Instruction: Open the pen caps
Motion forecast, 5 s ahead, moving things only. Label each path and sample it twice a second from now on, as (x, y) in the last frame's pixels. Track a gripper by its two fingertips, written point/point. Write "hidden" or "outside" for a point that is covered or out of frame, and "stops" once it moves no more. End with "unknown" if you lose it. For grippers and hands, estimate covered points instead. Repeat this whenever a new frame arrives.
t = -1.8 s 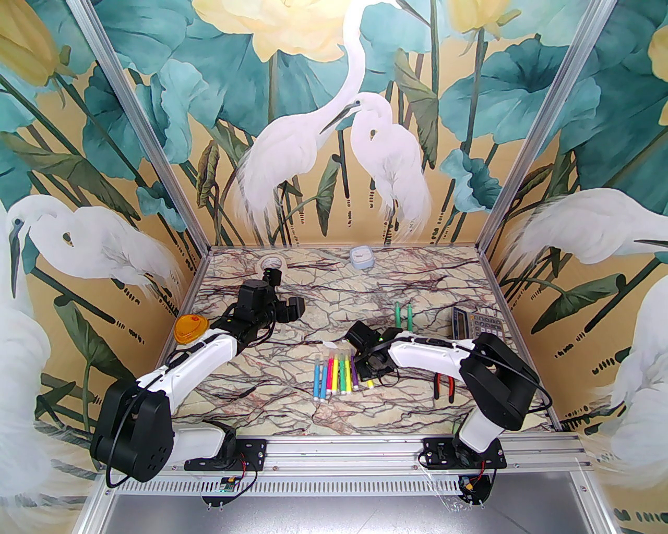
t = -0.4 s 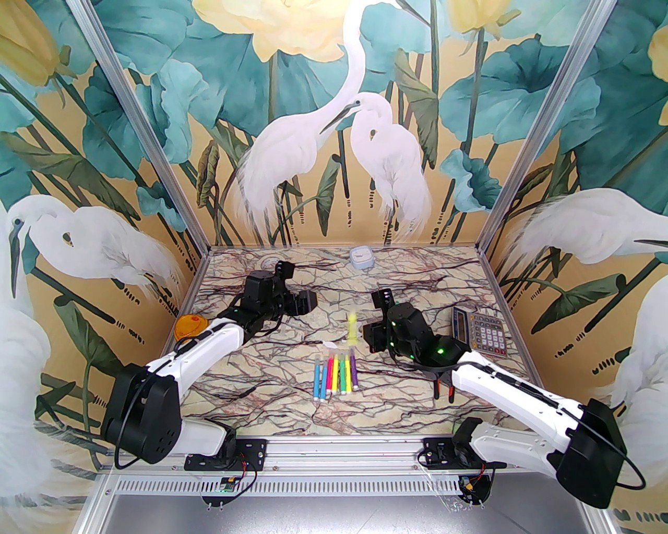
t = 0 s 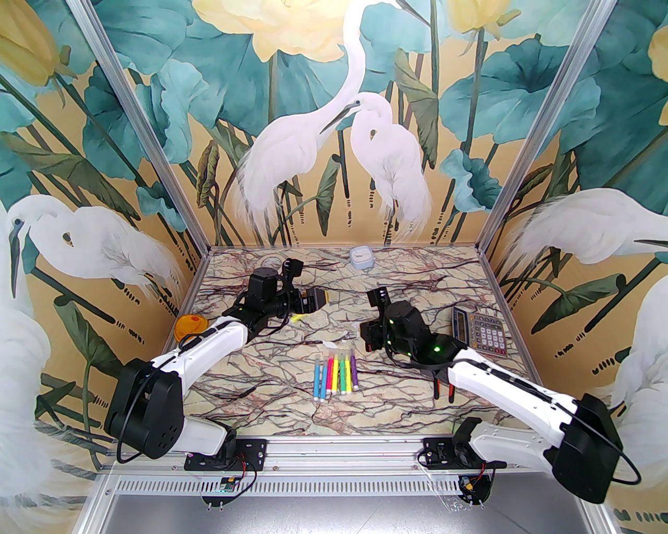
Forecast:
yellow highlighter pen: (305, 314) hidden hidden (279, 283) (279, 283) (279, 283) (279, 283) (279, 283) (279, 283) (280, 285) (293, 294)
left gripper: (328, 301)/(326, 293) (311, 298)/(310, 289) (302, 285)/(301, 277) (288, 276)/(286, 268) (285, 284)/(278, 274) (282, 288)/(276, 278) (281, 288)/(276, 278) (282, 288)/(276, 278) (281, 287)/(277, 280) (281, 288)/(278, 283) (296, 297)/(292, 293)
right gripper: (361, 336)/(362, 325) (355, 340)/(356, 330) (349, 342)/(351, 332) (347, 341)/(348, 331) (349, 342)/(350, 331) (350, 342)/(351, 331) (351, 340)/(352, 330) (351, 338)/(352, 328) (351, 338)/(352, 328) (351, 337)/(352, 327) (358, 336)/(360, 325)

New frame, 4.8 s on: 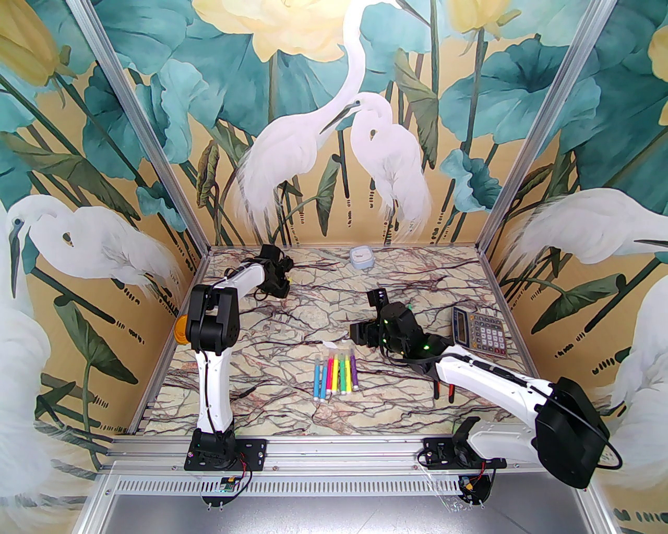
yellow highlighter pen: (280, 286) (314, 307) (342, 324) (348, 323) (351, 322) (351, 322) (351, 322) (351, 322) (352, 322) (353, 323) (348, 319)
left gripper: (282, 289)/(279, 285) (316, 308)/(313, 306) (345, 326)/(341, 325) (351, 325)/(345, 324) (355, 324)/(343, 322) (327, 315)/(322, 309) (308, 310)/(306, 303) (304, 314)/(302, 307) (303, 316)/(301, 309) (310, 315)/(308, 308) (325, 308)/(323, 301)
right gripper: (351, 337)/(352, 326) (370, 334)/(371, 324) (387, 335)/(389, 324) (384, 338)/(386, 328) (379, 332)/(382, 321) (357, 327)/(366, 321) (345, 324)/(356, 322) stops

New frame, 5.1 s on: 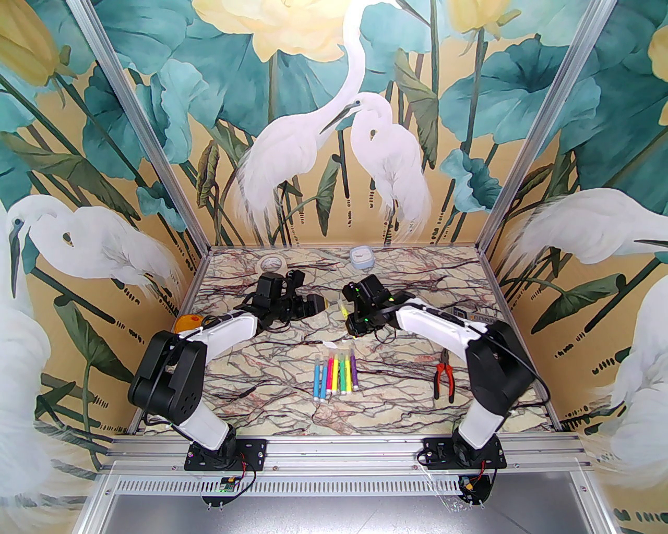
yellow highlighter pen: (348, 318) (344, 319) (341, 319) (340, 319) (344, 317) (358, 317) (373, 318) (385, 318) (389, 320) stops
left gripper: (328, 307)/(326, 299) (335, 303)/(333, 295) (341, 301)/(338, 291) (340, 301)/(337, 292) (337, 300)/(336, 295) (328, 306)/(325, 303) (318, 313)/(314, 311) (309, 319)/(305, 318) (305, 323)/(300, 322) stops
right gripper: (349, 328)/(354, 324) (345, 328)/(350, 324) (342, 328)/(346, 325) (340, 328)/(345, 325) (343, 324)/(348, 321) (357, 322)/(362, 320) (370, 321)/(376, 319) (382, 319)/(388, 318) (386, 320)/(393, 319) stops

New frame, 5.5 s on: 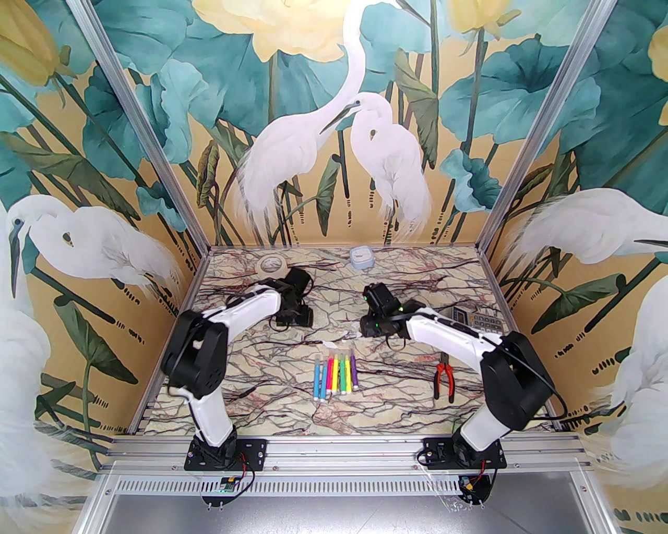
purple highlighter pen: (354, 369) (354, 369) (354, 369) (355, 369) (356, 369) (357, 369) (359, 357) (355, 337) (350, 333) stops
left gripper: (311, 320)/(303, 317) (319, 315)/(316, 308) (314, 310)/(312, 303) (311, 307)/(309, 300) (310, 308)/(308, 300) (309, 310)/(307, 302) (319, 309)/(317, 301) (335, 311)/(333, 302) (348, 319)/(345, 309) (350, 315)/(348, 305) (350, 311)/(348, 304)
right gripper: (362, 331)/(373, 326) (353, 356)/(363, 351) (350, 365)/(361, 361) (350, 370)/(360, 368) (352, 370)/(360, 368) (354, 369)/(359, 367) (356, 359)/(361, 357) (353, 344)/(358, 341) (348, 340)/(353, 337) stops

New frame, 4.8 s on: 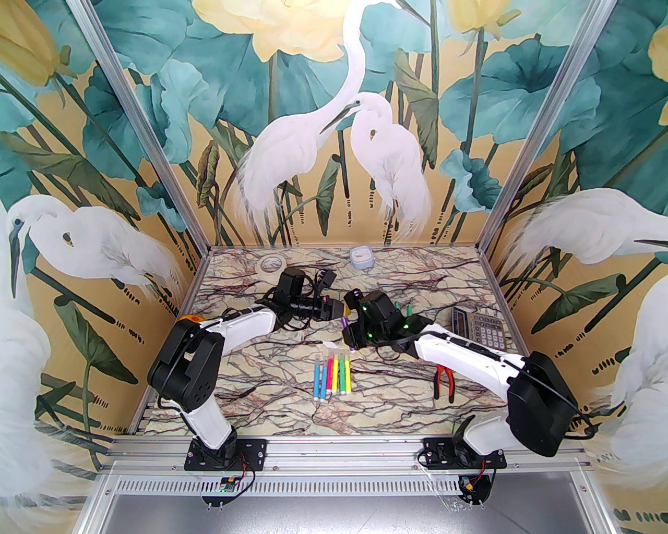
purple highlighter pen: (348, 332) (350, 328) (352, 326) (359, 343) (371, 335) (381, 328) (383, 327) (384, 327) (384, 326) hidden (384, 326)
left gripper: (350, 314)/(348, 305) (350, 308)/(349, 302) (350, 307)/(349, 302) (331, 292)/(330, 288) (321, 311)/(318, 308) (312, 326)/(308, 325) (308, 330)/(303, 329) (310, 330)/(301, 328) (310, 330)/(299, 328) (318, 322)/(310, 317) (320, 315)/(317, 308)
right gripper: (345, 339)/(351, 336) (347, 340)/(352, 337) (350, 339)/(355, 336) (359, 356)/(364, 353) (368, 343)/(374, 341) (377, 332)/(383, 331) (380, 328)/(387, 327) (378, 328)/(389, 326) (378, 328)/(389, 325) (359, 346)/(369, 342) (346, 363)/(355, 359)

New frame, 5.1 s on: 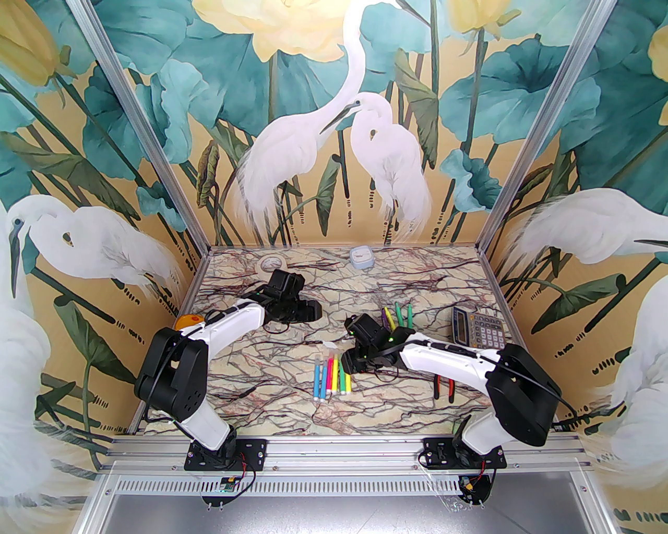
yellow highlighter pen: (348, 373) (348, 373) (349, 373) (357, 372) (359, 371) (357, 356) (355, 337) (353, 332) (351, 332) (352, 329) (356, 326)
left gripper: (320, 314)/(318, 307) (320, 314)/(318, 307) (319, 315)/(316, 308) (316, 319)/(314, 310) (315, 318)/(313, 310) (326, 317)/(324, 309) (339, 315)/(337, 307) (346, 315)/(344, 307) (352, 316)/(350, 307) (354, 313)/(352, 306) (355, 308)/(354, 303)
right gripper: (343, 366)/(353, 362) (344, 372)/(354, 369) (346, 374)/(356, 371) (353, 373)/(361, 370) (356, 372)/(361, 368) (355, 359)/(360, 356) (354, 344)/(358, 340) (352, 340)/(356, 336) (350, 339)/(354, 335) (350, 340)/(355, 336) (354, 338)/(359, 334)

